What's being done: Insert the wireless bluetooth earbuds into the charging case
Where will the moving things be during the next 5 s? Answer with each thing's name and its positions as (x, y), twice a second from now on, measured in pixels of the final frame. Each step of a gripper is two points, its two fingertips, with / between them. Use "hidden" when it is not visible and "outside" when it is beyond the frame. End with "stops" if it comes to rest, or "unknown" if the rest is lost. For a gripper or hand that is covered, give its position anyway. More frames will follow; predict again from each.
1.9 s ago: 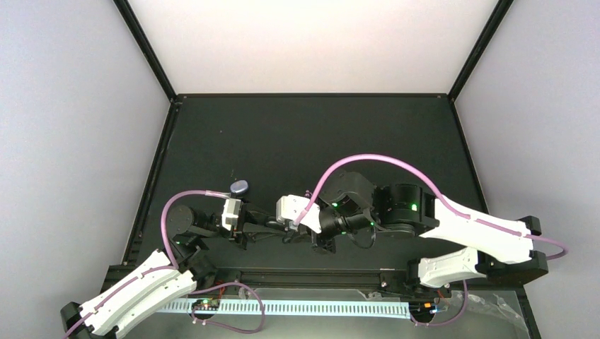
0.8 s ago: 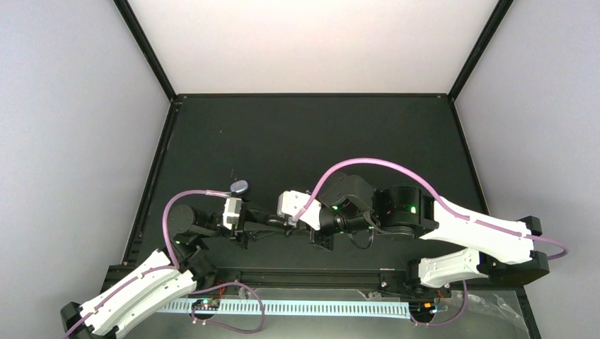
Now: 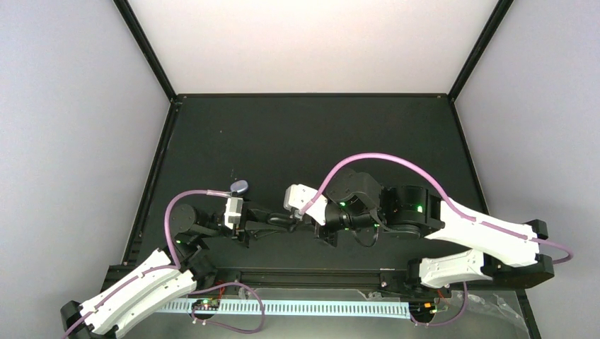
right gripper: (290, 224)/(291, 229) (293, 218)/(293, 223) (294, 214)/(294, 219) (293, 216)/(293, 221) (292, 218)/(292, 223) (292, 219)/(292, 224) (291, 222)/(292, 227) (294, 221)/(294, 225) (297, 209)/(298, 213) (301, 196)/(302, 200) (296, 202)/(297, 206)

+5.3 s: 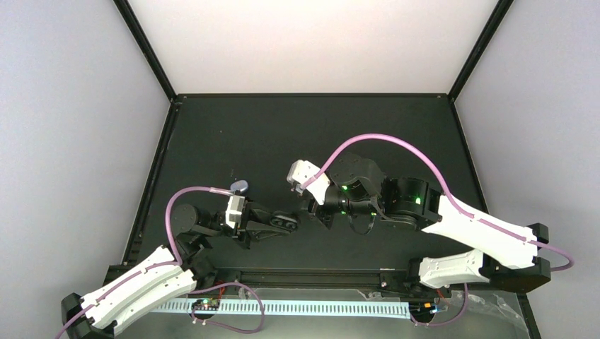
black charging case: (284, 221) (284, 222) (295, 169) (298, 159) (300, 161) (301, 163) (301, 163) (301, 163) (301, 163) (301, 163) hidden
left gripper: (291, 217)/(289, 232) (291, 217)/(289, 232) (300, 163)/(301, 176) (297, 148)/(299, 161) (290, 145)/(293, 156) (284, 142)/(287, 152) (247, 170)/(250, 180) (251, 175)/(251, 185) (252, 174)/(248, 185) (240, 170)/(236, 182) (228, 176)/(226, 188)
right gripper: (293, 206)/(294, 210) (293, 207)/(294, 211) (323, 195)/(324, 199) (331, 192)/(332, 195) (333, 190)/(333, 194) (334, 188)/(335, 192) (324, 194)/(325, 197) (322, 195)/(323, 198) (315, 194)/(316, 198) (291, 189)/(292, 195) (248, 179)/(254, 190)

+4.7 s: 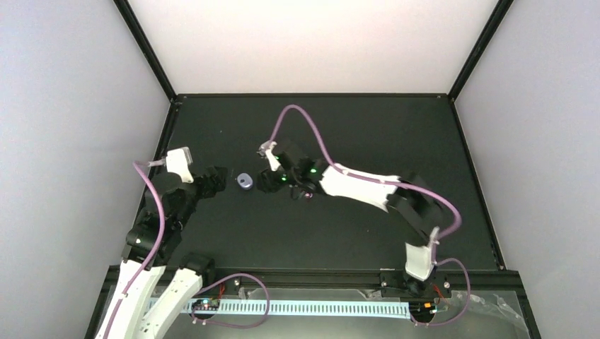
lavender charging case: (245, 181) hidden hidden hidden hidden hidden hidden hidden hidden hidden (306, 229)
left gripper: (228, 172)/(226, 184) (228, 179)/(226, 192) (229, 184)/(226, 198) (234, 186)/(231, 199) (253, 188)/(251, 195) (262, 188)/(261, 193) (265, 186)/(264, 190) (268, 189)/(267, 194) (272, 194)/(271, 199) (275, 199)/(275, 203) (277, 201)/(277, 206)
right gripper: (257, 180)/(260, 189) (240, 179)/(249, 191) (234, 178)/(246, 193) (267, 201)/(280, 215) (294, 220)/(307, 234) (302, 226)/(315, 240) (305, 229)/(319, 243) (301, 232)/(314, 245) (303, 230)/(316, 244) (305, 229)/(318, 242) (300, 230)/(314, 244)

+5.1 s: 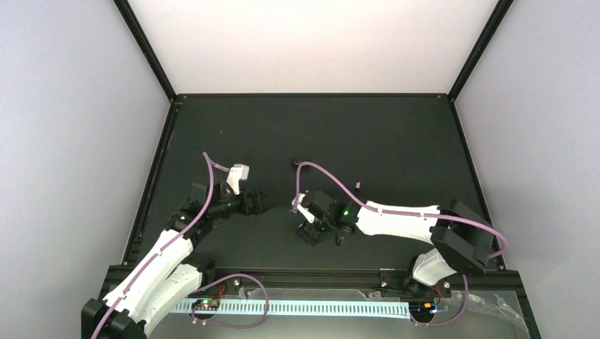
lavender charging case: (306, 229) hidden hidden hidden hidden hidden (307, 221) (308, 218) stops
left gripper: (277, 201)/(277, 206) (277, 201)/(277, 206) (277, 201)/(277, 206) (277, 201)/(277, 206) (277, 201)/(277, 206) (277, 201)/(277, 206) (283, 204)/(282, 209) (297, 211)/(296, 216) (306, 210)/(305, 221) stops
right gripper: (297, 231)/(311, 244) (294, 231)/(305, 243) (296, 232)/(304, 244) (297, 231)/(306, 243) (295, 232)/(307, 245) (299, 230)/(311, 244) (302, 219)/(310, 233) (305, 213)/(310, 228) (304, 213)/(308, 228) stops

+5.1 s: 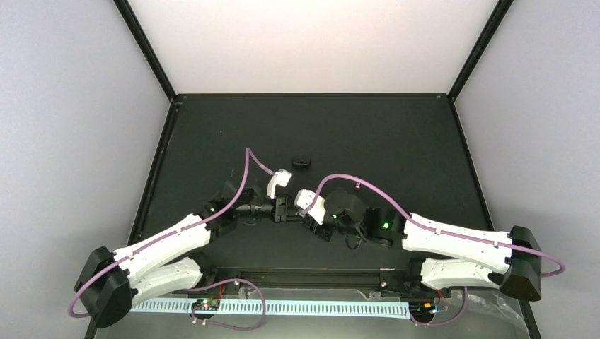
lavender charging case: (304, 216) (294, 211) (285, 205) (281, 211) (282, 218) stops
left gripper: (308, 209)/(307, 221) (299, 204)/(299, 217) (290, 200)/(290, 214) (286, 206)/(286, 220) (287, 213)/(286, 227) stops
right gripper: (301, 211)/(305, 227) (309, 197)/(304, 222) (318, 184)/(303, 217) (302, 191)/(293, 220) (293, 197)/(287, 223) (294, 196)/(288, 221) (296, 194)/(289, 219) (289, 212)/(288, 227) stops

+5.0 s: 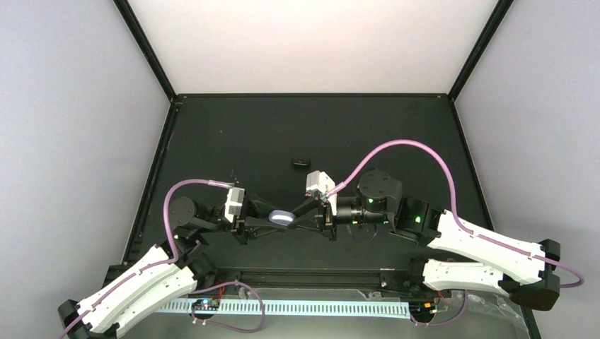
right gripper: (291, 213)/(290, 226) (292, 211)/(290, 225) (292, 210)/(291, 224) (292, 210)/(291, 224) (292, 210)/(291, 224) (292, 211)/(291, 225) (292, 212)/(291, 225) (292, 212)/(291, 225) (294, 203)/(291, 226) (292, 200)/(287, 226) (301, 186)/(289, 211)

